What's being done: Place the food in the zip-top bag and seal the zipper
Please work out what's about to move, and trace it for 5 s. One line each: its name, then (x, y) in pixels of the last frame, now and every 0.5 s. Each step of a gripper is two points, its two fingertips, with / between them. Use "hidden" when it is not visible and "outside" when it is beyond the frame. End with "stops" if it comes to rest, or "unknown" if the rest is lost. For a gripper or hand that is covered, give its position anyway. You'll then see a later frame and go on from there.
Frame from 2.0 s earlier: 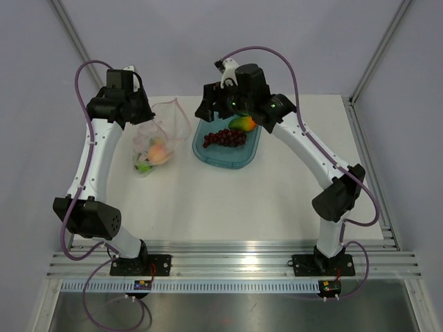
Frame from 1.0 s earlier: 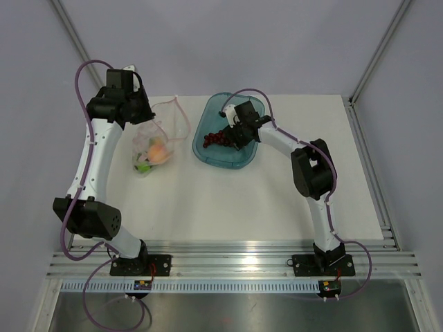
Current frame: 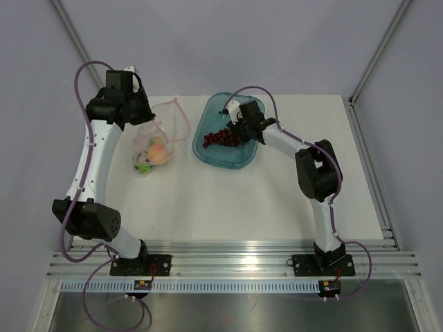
robot's right gripper: (238, 138)/(243, 133) (244, 140)/(249, 136) (241, 144)/(245, 139) (243, 146)/(243, 145) (241, 141)/(243, 139) (247, 147)/(251, 141) (247, 146)/(251, 141) (248, 144)/(248, 144) (243, 135)/(246, 132) (238, 139)/(246, 130) (238, 144)/(245, 134)

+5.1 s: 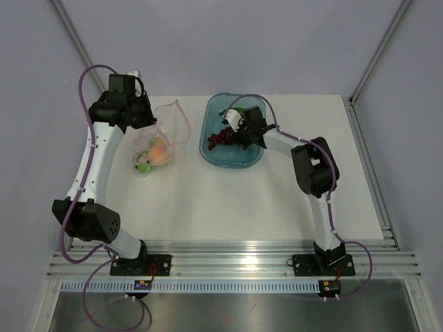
bunch of red grapes: (228, 138) (226, 136) (226, 136) (226, 136) (226, 136) (227, 136) (229, 137) (230, 137) (233, 123) (236, 102) (211, 95)
robot's left gripper: (155, 121)/(155, 121) (155, 121)/(155, 121) (155, 121)/(155, 121) (155, 121)/(155, 121) (156, 122)/(156, 122) (156, 122)/(156, 122) (156, 122)/(156, 122) (156, 122)/(156, 122) (167, 121)/(167, 121) (170, 118)/(170, 118) (170, 118)/(170, 118)
robot's right gripper: (238, 143)/(245, 133) (244, 136)/(244, 136) (246, 127)/(246, 127) (234, 118)/(251, 117) (228, 129)/(244, 139) (229, 124)/(242, 139) (233, 127)/(244, 139) (239, 130)/(244, 134) (237, 113)/(242, 116) (239, 85)/(244, 87) (212, 81)/(217, 82)

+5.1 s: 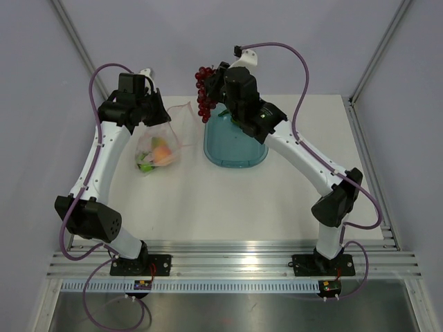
bunch of red grapes: (206, 93) (196, 107) (187, 121) (180, 132) (178, 140) (176, 144) stops
robot's right gripper: (207, 80)/(211, 81) (189, 87)/(193, 88) (180, 115)/(184, 115) (166, 123)/(182, 123) (182, 126)/(192, 126) (224, 106)/(242, 102) (236, 135)/(246, 118) (240, 129)/(249, 112) (244, 121)/(249, 112) (242, 121)/(249, 113) (232, 109)/(241, 102)

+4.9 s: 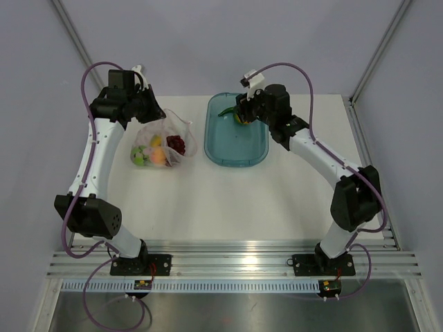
bunch of red grapes: (176, 145) (176, 145) (176, 146) (176, 146) (176, 146) (176, 146) (176, 148) (175, 149) (173, 152) stops
green and orange mango: (244, 118) (246, 121) hidden hidden hidden (225, 124) (185, 137) (177, 138) (178, 145) stops
robot's right gripper: (233, 109)/(242, 103) (233, 115)/(251, 107) (241, 126)/(256, 113) (241, 125)/(252, 114) (243, 132)/(253, 123) (219, 126)/(232, 116) (184, 146)/(196, 137) (172, 142)/(187, 134) (182, 144)/(194, 138) (218, 113)/(228, 110) (241, 124)/(253, 113)

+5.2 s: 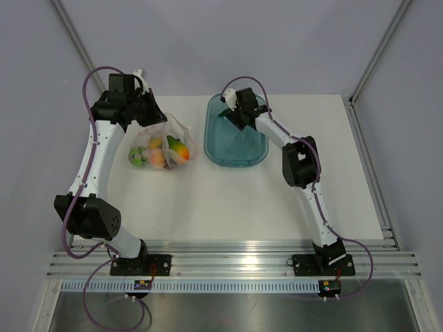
green chili pepper: (236, 111) (236, 111) (236, 111) (237, 111) (239, 111) (240, 112) (240, 112) (240, 112) (240, 112) (240, 115) (239, 121)
robot's right gripper: (240, 124)/(250, 112) (239, 121)/(249, 109) (238, 123)/(248, 112) (239, 133)/(248, 125) (250, 134)/(256, 131) (249, 128)/(258, 123) (237, 106)/(250, 104) (236, 105)/(249, 105) (234, 105)/(248, 105) (234, 107)/(248, 107) (236, 116)/(248, 117)

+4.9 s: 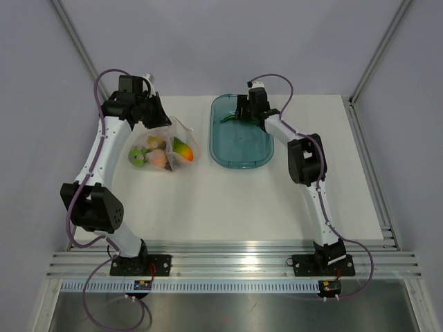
green chili pepper: (239, 120) (238, 125) (239, 125) (227, 131) (206, 140) (195, 144) (184, 141) (180, 144) (178, 148) stops
robot's right gripper: (236, 114)/(249, 114) (238, 128)/(249, 128) (243, 136)/(247, 134) (248, 125)/(253, 123) (220, 155)/(225, 152) (206, 156)/(211, 154) (193, 153)/(198, 151) (179, 155)/(190, 151) (191, 158)/(201, 154) (194, 161)/(205, 160) (196, 153)/(196, 153)

